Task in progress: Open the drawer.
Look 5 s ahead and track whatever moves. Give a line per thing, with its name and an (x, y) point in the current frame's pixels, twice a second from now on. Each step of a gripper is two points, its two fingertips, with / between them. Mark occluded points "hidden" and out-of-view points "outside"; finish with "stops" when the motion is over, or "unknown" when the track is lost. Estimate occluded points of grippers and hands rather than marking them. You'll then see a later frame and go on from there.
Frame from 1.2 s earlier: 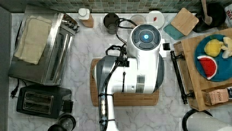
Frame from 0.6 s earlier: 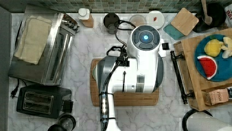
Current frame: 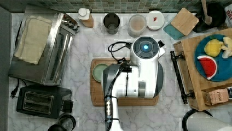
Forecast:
wooden drawer with black handle: (205, 70) (205, 70) (205, 70) (205, 70) (205, 70) (205, 70) (205, 70) (205, 70) (205, 70) (203, 71) (199, 72)
gripper: (150, 69)/(132, 66) (158, 68)/(141, 70) (174, 70)/(157, 73) (192, 68)/(174, 72) (194, 70)/(176, 74) (184, 78)/(168, 81) (185, 75)/(169, 78) (184, 76)/(168, 79) (184, 74)/(169, 77) (182, 79)/(167, 81) (175, 81)/(161, 83)

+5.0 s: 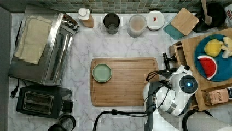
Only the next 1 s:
wooden drawer with black handle: (199, 72) (187, 75) (174, 78)
gripper: (175, 81)/(161, 83) (166, 83)/(151, 84) (145, 87)/(131, 90)

